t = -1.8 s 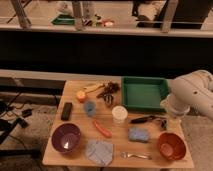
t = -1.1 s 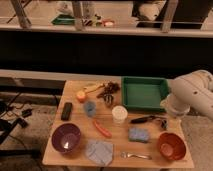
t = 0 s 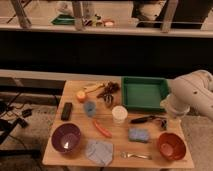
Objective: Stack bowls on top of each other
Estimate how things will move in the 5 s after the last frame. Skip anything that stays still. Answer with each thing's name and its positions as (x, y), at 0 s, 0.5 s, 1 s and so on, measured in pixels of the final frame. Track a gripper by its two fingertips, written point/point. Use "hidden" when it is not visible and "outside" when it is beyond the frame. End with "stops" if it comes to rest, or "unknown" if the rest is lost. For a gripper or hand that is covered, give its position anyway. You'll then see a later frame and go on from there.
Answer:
robot's right gripper: (170, 129)/(161, 103) (170, 129)/(161, 103) (173, 133)/(164, 106) (177, 141)/(167, 113) (178, 147)/(170, 120) (184, 150)/(174, 123) (185, 151)/(174, 123) (186, 158)/(175, 129) (186, 167)/(176, 137) outside/(173, 142) outside/(171, 144)

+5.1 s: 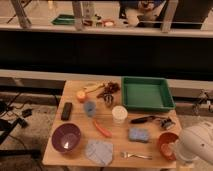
red bowl: (171, 146) (171, 146) (172, 146) (170, 147) (168, 143) (158, 141) (140, 143) (126, 144) (115, 141) (105, 138) (100, 137)
robot's right gripper: outside/(170, 144) outside/(169, 144) (177, 168)/(171, 152) (175, 160)/(174, 159) (176, 155)/(175, 153) (168, 151)/(167, 148) (152, 156)/(151, 154) (137, 156)/(136, 154) (125, 150)/(123, 149) (114, 146)/(113, 145) (110, 147)/(109, 145)

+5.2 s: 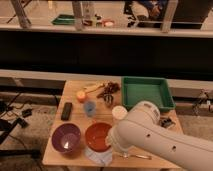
red bowl: (100, 137) (99, 137) (94, 136) (85, 133) (73, 134) (62, 134) (57, 135) (57, 135) (56, 133) (59, 131) (60, 130)
robot's right gripper: (110, 147)/(109, 145) (110, 147)/(109, 145) (104, 145)/(103, 143) (97, 142)/(95, 141) (84, 141)/(83, 140) (74, 141)/(72, 140) (69, 143)/(68, 142) (68, 142)/(66, 141) (66, 140)/(64, 139) (69, 138)/(67, 137) (70, 138)/(69, 137)

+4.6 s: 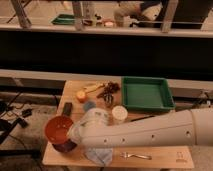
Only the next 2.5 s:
red bowl: (60, 130) (60, 130) (60, 130) (60, 131) (63, 135) (66, 140)
robot's right gripper: (70, 138)/(68, 137) (70, 138)/(69, 137) (69, 138)/(68, 137) (74, 142)/(63, 133) (80, 145)/(58, 129) (80, 145)/(59, 129)

